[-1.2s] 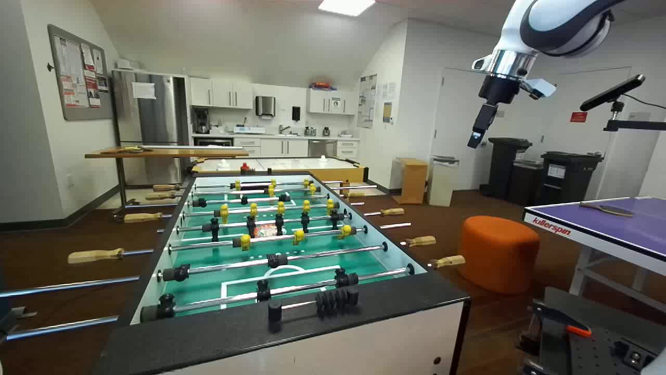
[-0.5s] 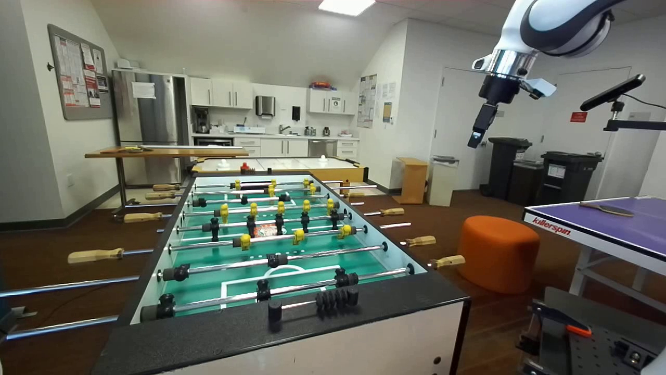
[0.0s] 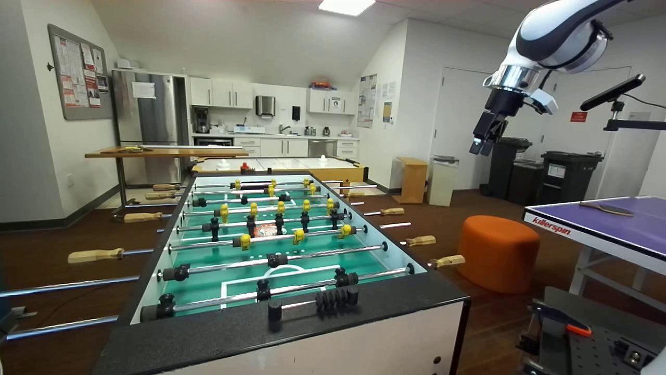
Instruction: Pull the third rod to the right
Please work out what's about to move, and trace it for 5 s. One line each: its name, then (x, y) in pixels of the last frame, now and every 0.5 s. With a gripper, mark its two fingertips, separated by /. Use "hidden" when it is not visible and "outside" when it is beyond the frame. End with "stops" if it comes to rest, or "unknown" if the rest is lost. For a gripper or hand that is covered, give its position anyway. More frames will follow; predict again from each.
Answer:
gripper: (483, 155)/(473, 154) (488, 184)/(473, 178) (485, 185)/(468, 178) (483, 193)/(464, 176) (465, 208)/(448, 189) (451, 217)/(435, 198) (448, 223)/(432, 204) (434, 235)/(418, 217) (431, 239)/(413, 224) (431, 243)/(413, 231) (425, 251)/(413, 242)

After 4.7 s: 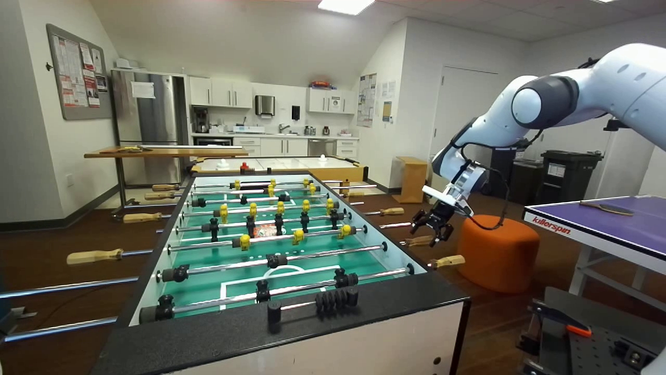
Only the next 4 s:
foosball rod with black players: (245, 264) (245, 264) (251, 263) (269, 261) (290, 259) (304, 257) (312, 255) stops
gripper: (430, 247)/(413, 234) (424, 251)/(414, 245) (425, 252)/(418, 248) (440, 249)/(433, 245) (454, 247)/(448, 242) (463, 245)/(458, 241) (467, 244)/(462, 240) (491, 235)/(476, 223) (507, 219)/(486, 206)

